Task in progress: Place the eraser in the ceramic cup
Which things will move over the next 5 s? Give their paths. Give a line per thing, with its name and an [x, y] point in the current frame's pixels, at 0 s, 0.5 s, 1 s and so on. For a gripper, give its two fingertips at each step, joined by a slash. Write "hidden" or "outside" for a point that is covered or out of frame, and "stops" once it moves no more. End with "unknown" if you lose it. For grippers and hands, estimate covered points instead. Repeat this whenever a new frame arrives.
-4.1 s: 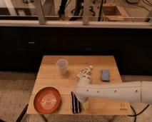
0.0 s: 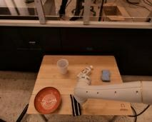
black eraser with white stripes: [76, 105] [75, 108] [74, 108] [73, 107] [72, 104] stops
robot's right gripper: [83, 110]/[74, 99] [78, 106]/[75, 103] [77, 105]/[77, 104] [77, 104]/[76, 103] [78, 98]/[77, 97] [78, 94]/[76, 92] [82, 99]/[71, 91] [83, 100]/[67, 94] [81, 103]/[65, 99] [81, 105]/[65, 102] [81, 105]/[66, 102]

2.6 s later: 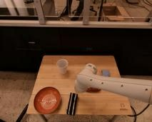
robot's right gripper: [78, 95]/[75, 91] [83, 99]/[70, 91] [83, 100]/[67, 95] [81, 104]/[65, 100] [81, 105]/[65, 101] [81, 105]/[66, 102] [81, 105]/[67, 102] [78, 104]/[72, 103] [76, 103]/[75, 103] stops

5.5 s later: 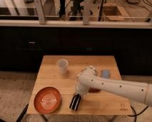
black eraser with white stripes: [76, 100] [78, 93] [78, 86] [75, 81] [72, 75] [70, 69] [72, 66] [71, 62] [67, 59] [64, 56] [63, 55]
robot's right gripper: [77, 98]/[76, 98] [78, 92]/[77, 91] [79, 83]/[78, 83] [77, 77]/[76, 76] [74, 72]/[73, 71] [71, 69]/[69, 68] [73, 67]/[72, 66] [72, 62]/[71, 61] [67, 58]/[66, 58] [64, 55]/[63, 55] [62, 54]/[61, 54]

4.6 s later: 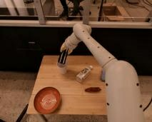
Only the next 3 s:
black eraser with white stripes: [63, 56] [63, 55] [62, 55] [62, 56] [61, 54] [61, 55] [60, 56]
robot's right gripper: [63, 54]/[62, 54] [62, 54]/[61, 54] [60, 54]/[60, 54] [61, 54]/[60, 54] [60, 53]/[59, 53] [60, 54]/[59, 54] [59, 55]/[59, 55]

